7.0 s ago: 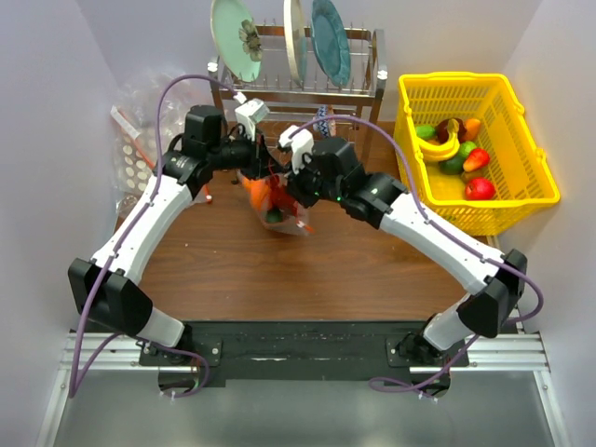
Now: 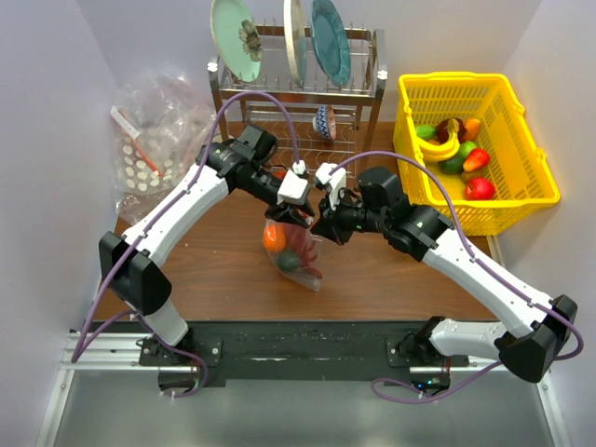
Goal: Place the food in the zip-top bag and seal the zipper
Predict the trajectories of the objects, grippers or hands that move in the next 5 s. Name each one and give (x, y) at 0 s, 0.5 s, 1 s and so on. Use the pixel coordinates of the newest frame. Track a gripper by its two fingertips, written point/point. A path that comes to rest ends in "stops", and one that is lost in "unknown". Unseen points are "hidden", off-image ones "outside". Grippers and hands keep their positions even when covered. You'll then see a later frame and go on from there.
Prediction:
clear zip-top bag with orange zipper: (292, 244) (292, 244) (298, 242) (311, 235) (321, 227) (311, 227) (301, 233) (300, 230) (303, 234) (312, 228) (324, 219)
red toy lobster: (302, 244) (302, 244) (305, 241) (312, 230) (315, 219) (304, 219) (294, 223) (291, 220) (295, 223) (303, 219) (313, 211)
orange fruit: (274, 238) (274, 239) (279, 243) (296, 245) (309, 243) (300, 243) (292, 247) (294, 244) (298, 249) (305, 244) (316, 233)
orange fruit: hidden hidden hidden (289, 248) (299, 247) (289, 245) (279, 249) (279, 245) (284, 252) (295, 244) (310, 232)
dark green avocado: (289, 261) (289, 261) (298, 261) (320, 254) (336, 245) (328, 244) (321, 247) (321, 243) (327, 247) (334, 243) (345, 233)
robot's left gripper: (314, 216)/(310, 225) (313, 222)/(313, 222) (314, 216)/(314, 216) (311, 206)/(311, 206) (306, 197)/(306, 197) (302, 198)/(302, 198) (300, 204)/(300, 204) (302, 204)/(302, 204) (301, 203)/(301, 203) (302, 198)/(302, 198) (306, 190)/(306, 190)
robot's right gripper: (311, 229)/(312, 229) (312, 230)/(312, 229) (320, 224)/(320, 223) (354, 214)/(355, 214) (365, 203)/(366, 202) (325, 207)/(340, 188) (308, 211)/(317, 191) (305, 220)/(312, 198) (304, 219)/(308, 203) (310, 203)/(310, 203) (326, 197)/(327, 197)

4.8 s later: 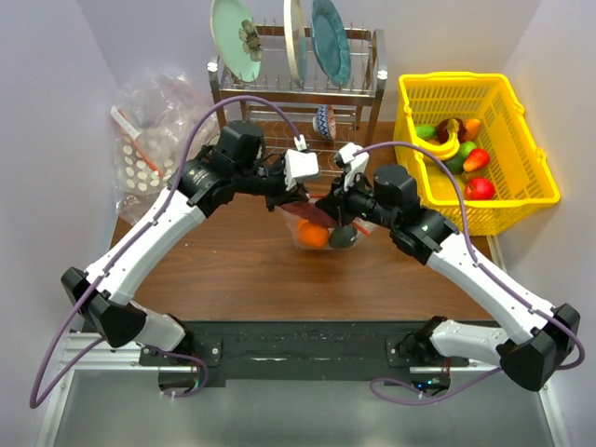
clear zip-top bag with orange zipper: (324, 220) (323, 217) (304, 223) (294, 228) (295, 234) (297, 241) (298, 235) stops
red toy lobster: (314, 212) (312, 209) (289, 219) (280, 223) (283, 227) (286, 231) (295, 226) stops
orange fruit: (314, 234) (318, 233) (298, 241) (288, 246) (289, 250) (291, 254) (281, 245) stops
orange fruit: (308, 230) (311, 235) (288, 248) (276, 253) (277, 255) (279, 257) hidden (277, 246) hidden hidden hidden
dark green avocado: (343, 236) (347, 229) (324, 234) (314, 240) (316, 245) (318, 250) (307, 258) stops
robot's left gripper: (307, 195)/(307, 195) (304, 189)/(304, 189) (271, 198)/(271, 198) (273, 203)/(273, 203) (282, 215)/(282, 215) (282, 205)/(285, 219) (241, 143)/(263, 160) (242, 206)/(262, 200) (241, 192)/(256, 182) (248, 194)/(263, 183) (252, 190)/(264, 182)
robot's right gripper: (319, 201)/(319, 201) (334, 194)/(334, 194) (389, 189)/(389, 189) (331, 203)/(355, 191) (300, 218)/(308, 191) (296, 215)/(296, 215) stops

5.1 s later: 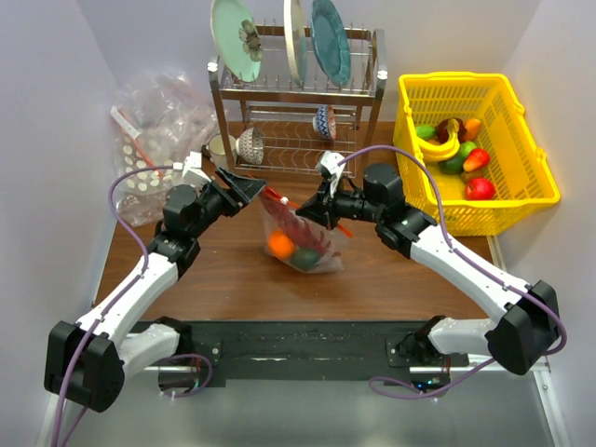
clear zip-top bag with orange zipper: (300, 234) (308, 239) (314, 236) (319, 225) (312, 224) (319, 235) (307, 237) (309, 230) (306, 230) (304, 235) (306, 229)
red toy lobster: (296, 225) (303, 230) (310, 229) (315, 221) (313, 222) (316, 228) (303, 229) (307, 223) (304, 223) (299, 226) (304, 222)
orange fruit: (281, 244) (288, 247) (302, 234) (324, 202) (302, 212) (302, 242) (284, 245) (289, 236) (288, 238) (282, 244) (288, 237)
dark green avocado: (304, 258) (311, 262) (315, 264) hidden (308, 246) (324, 257) (305, 263) (311, 252) (310, 253) (303, 260) (311, 252)
robot's left gripper: (253, 190)/(264, 182) (262, 188)/(263, 187) (268, 192)/(268, 192) (288, 189)/(288, 189) (277, 176)/(277, 176) (268, 185)/(278, 186) (249, 188)/(275, 182) (235, 180)/(257, 169) (257, 162)/(257, 162) (277, 167)/(277, 167) (267, 142)/(267, 142)
robot's right gripper: (296, 211)/(296, 211) (295, 213)/(295, 212) (295, 215)/(295, 215) (284, 230)/(284, 230) (300, 213)/(300, 212) (306, 207)/(306, 207) (304, 205)/(304, 205) (301, 206)/(301, 206) stops

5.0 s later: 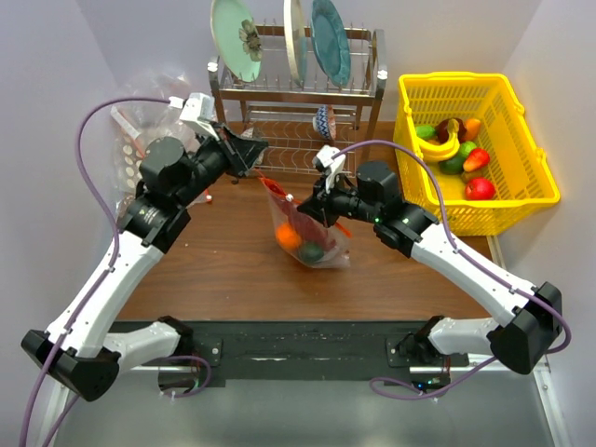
clear zip-top bag with orange zipper: (306, 229) (323, 247) (307, 228) (302, 236) (311, 242) (316, 244) (313, 241) (317, 242) (330, 248) (342, 255) (352, 261)
red toy lobster: (304, 222) (322, 243) (302, 220) (294, 226) (303, 233) (309, 236) (304, 233) (308, 235) (325, 243) (339, 251) (348, 256)
orange fruit: (289, 237) (305, 258) (291, 241) (279, 247) (290, 255) (298, 255) (292, 252) (294, 253) (309, 258) (323, 266) (333, 277)
dark green avocado: (311, 251) (323, 268) (316, 252) (305, 262) (318, 268) (326, 268) (320, 265) (321, 266) (332, 272) (343, 277) (351, 280)
robot's left gripper: (267, 142)/(267, 142) (280, 189)/(280, 189) (265, 152)/(265, 152) (268, 162)/(285, 190) (278, 187)/(282, 219) (272, 204)/(276, 238) (270, 191)/(276, 221) (272, 194)/(276, 216) (276, 201)/(277, 207) (283, 206)/(283, 210) (298, 221)/(297, 226)
robot's right gripper: (298, 207)/(298, 207) (297, 208)/(297, 208) (295, 204)/(295, 203) (294, 210)/(294, 210) (304, 219)/(304, 218) (308, 222)/(308, 222) (302, 219)/(302, 219) (297, 216)/(297, 215) (296, 218)/(296, 217) (298, 219)/(298, 219) (303, 226)/(303, 225)

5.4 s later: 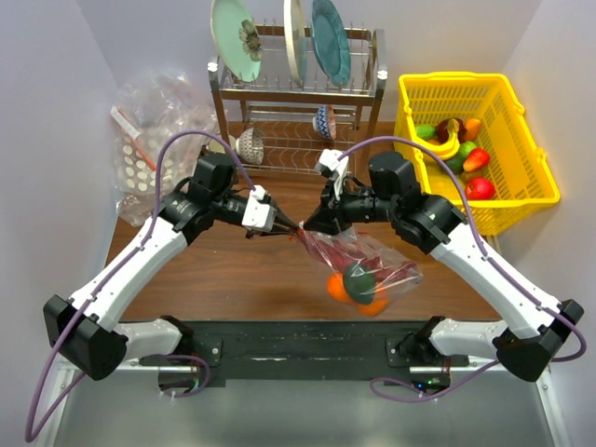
clear zip-top bag with orange zipper: (360, 267) (313, 224) (306, 229) (310, 246) (312, 241) (313, 232) (309, 232) (304, 236) (300, 238) (298, 237) (302, 226)
red toy lobster: (356, 260) (308, 217) (301, 220) (303, 239) (305, 234) (307, 224) (302, 224) (295, 228) (290, 230) (288, 230) (290, 223)
orange fruit: (342, 287) (298, 236) (285, 238) (285, 258) (293, 254) (302, 244) (301, 247) (297, 253) (295, 255) (295, 256) (302, 244)
orange fruit: (372, 301) hidden hidden (278, 264) (284, 254) (292, 243) (290, 249) (286, 257) (285, 259) (285, 259) (296, 247)
dark green avocado: (359, 282) (325, 238) (313, 252) (315, 271) (323, 261) (331, 246) (330, 246) (326, 250) (324, 250) (323, 249) (329, 235)
robot's left gripper: (300, 232)/(299, 235) (309, 248)/(309, 248) (295, 185)/(295, 224) (303, 185)/(304, 212) (303, 209)/(303, 209) (303, 204)/(303, 204) (295, 203)/(295, 203) (287, 205)/(287, 205) (286, 211)/(286, 211) (286, 214)/(286, 214) (285, 208)/(285, 208)
robot's right gripper: (304, 223)/(304, 223) (300, 202)/(300, 202) (303, 208)/(303, 207) (306, 215)/(306, 214) (308, 216)/(308, 215) (321, 206)/(321, 206) (337, 205)/(337, 205) (343, 204)/(357, 197) (332, 211)/(356, 194) (317, 218)/(319, 211) (318, 204)/(318, 204)

